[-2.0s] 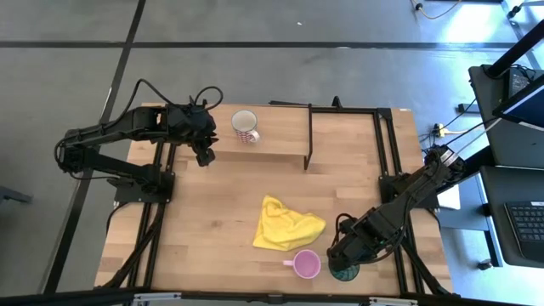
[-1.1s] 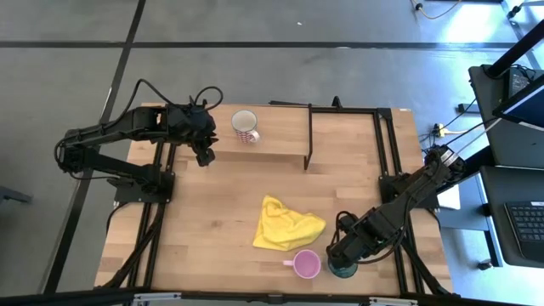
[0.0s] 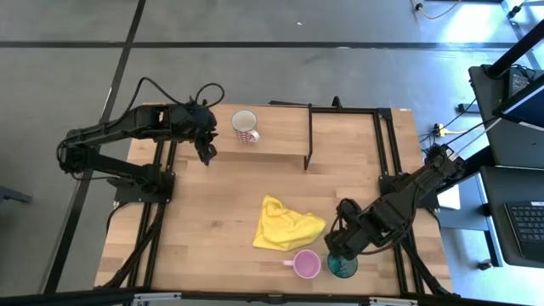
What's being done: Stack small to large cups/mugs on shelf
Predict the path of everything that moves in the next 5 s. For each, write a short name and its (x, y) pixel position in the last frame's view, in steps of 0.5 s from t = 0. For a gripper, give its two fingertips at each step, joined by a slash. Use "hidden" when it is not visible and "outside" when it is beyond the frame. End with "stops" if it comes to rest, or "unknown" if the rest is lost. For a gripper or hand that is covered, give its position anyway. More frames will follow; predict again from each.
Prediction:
robot's left gripper: (216, 130)/(218, 134) (223, 120)/(225, 124) (226, 111)/(228, 114) (225, 118)/(228, 121) (230, 117)/(232, 120) (233, 114)/(235, 117) (239, 114)/(241, 117) (242, 111)/(244, 113) (247, 109)/(248, 111) (231, 104)/(232, 107) (232, 115)/(234, 117)
robot's right gripper: (345, 241)/(353, 237) (320, 186)/(322, 186) (282, 141)/(282, 141) (269, 134)/(269, 134) (262, 133)/(262, 133) (259, 134)/(259, 134) (256, 139)/(256, 139) (254, 137)/(254, 137) stops

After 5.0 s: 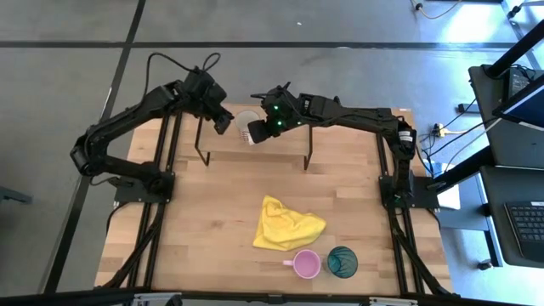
robot's left gripper: (232, 115)/(234, 117) (235, 114)/(236, 117) (242, 117)/(243, 120) (228, 105)/(230, 107) (215, 130)/(215, 134) (217, 161)/(217, 165) (240, 196)/(241, 201) (246, 226)/(247, 231) (229, 246)/(229, 251) (223, 251)/(222, 256) (222, 250)/(222, 255)
robot's right gripper: (254, 133)/(255, 133) (253, 136)/(253, 136) (251, 138)/(252, 138) (249, 135)/(249, 135) (269, 122)/(269, 121) (306, 134)/(307, 133) (324, 129)/(324, 128) (316, 210)/(316, 210) (308, 268)/(308, 268) (300, 277)/(300, 277) (303, 265)/(303, 265)

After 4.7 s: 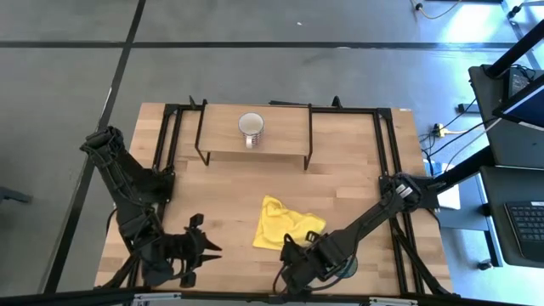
robot's left gripper: (222, 251)/(221, 256) (222, 249)/(222, 254) (222, 249)/(222, 254) (222, 249)/(222, 254) (222, 248)/(221, 254) (221, 249)/(220, 254) (239, 253)/(238, 261) (253, 260)/(249, 269) (260, 267)/(253, 273) (267, 274)/(260, 280) (268, 272)/(261, 278)
robot's right gripper: (299, 269)/(299, 269) (303, 266)/(303, 266) (296, 267)/(296, 267) (282, 266)/(282, 266) (256, 254)/(256, 254) (228, 239)/(228, 235) (239, 218)/(242, 202) (250, 206)/(254, 191) (258, 204)/(263, 189) (282, 176)/(289, 163) (282, 177)/(289, 164)

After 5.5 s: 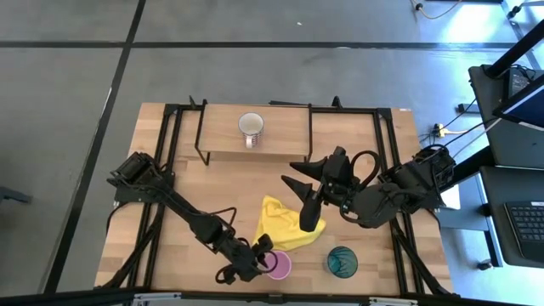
pink mug: (276, 264) (272, 259) (245, 236) (219, 212) (218, 208) (218, 181) (214, 158) (212, 138) (215, 131) stops
robot's left gripper: (268, 268)/(262, 273) (266, 267)/(264, 269) (244, 253)/(244, 253) (223, 222)/(223, 223) (224, 218)/(224, 218) (224, 193)/(224, 193) (212, 141)/(212, 141) (218, 146)/(218, 146) (220, 136)/(220, 136) stops
robot's right gripper: (282, 177)/(290, 165) (282, 176)/(290, 164) (285, 176)/(294, 165) (285, 175)/(294, 163) (285, 176)/(294, 164) (286, 176)/(294, 164) (289, 185)/(296, 172) stops

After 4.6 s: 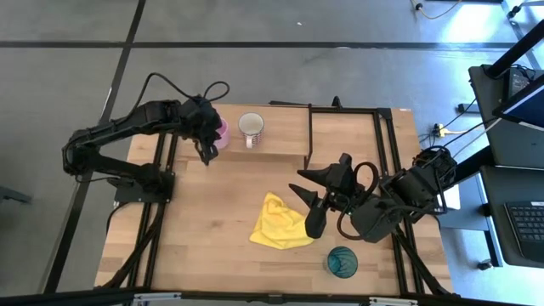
teal ribbed tumbler: (342, 262) (342, 262) (342, 262) (342, 262) (342, 262) (342, 262) (342, 262) (342, 262) (340, 255) (315, 226) (301, 171)
robot's left gripper: (221, 137)/(221, 137) (221, 136)/(221, 136) (221, 134)/(222, 137) (221, 127)/(222, 130) (210, 196)/(209, 199) (211, 225)/(210, 229) stops
robot's right gripper: (290, 185)/(298, 173) (290, 185)/(298, 172) (290, 185)/(298, 173) (292, 185)/(300, 173) (327, 216)/(331, 208) (355, 246)/(362, 239) (348, 251)/(362, 241) (349, 260)/(360, 251) (349, 251)/(350, 250) (331, 233)/(331, 233) (308, 160)/(308, 159)

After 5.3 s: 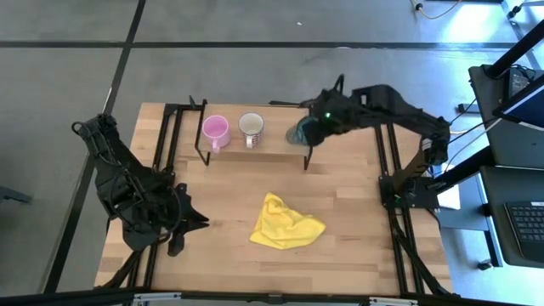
teal ribbed tumbler: (303, 132) (298, 132) (297, 131) (296, 129) (296, 130) (294, 129) stops
robot's left gripper: (209, 222)/(209, 225) (211, 213)/(211, 217) (215, 208)/(216, 211) (215, 208)/(216, 211) (215, 208)/(216, 211) (215, 208)/(216, 211) (214, 207)/(215, 210) (213, 206)/(214, 210) (213, 206)/(214, 210) (213, 209)/(214, 212) (223, 234)/(221, 239)
robot's right gripper: (319, 127)/(319, 127) (313, 124)/(313, 124) (313, 122)/(314, 122) (309, 122)/(309, 121) (309, 123)/(309, 123) (305, 122)/(308, 121) (301, 119)/(304, 118) (300, 118)/(303, 116) (301, 116)/(304, 115) (292, 101)/(294, 99) (370, 187)/(364, 183)

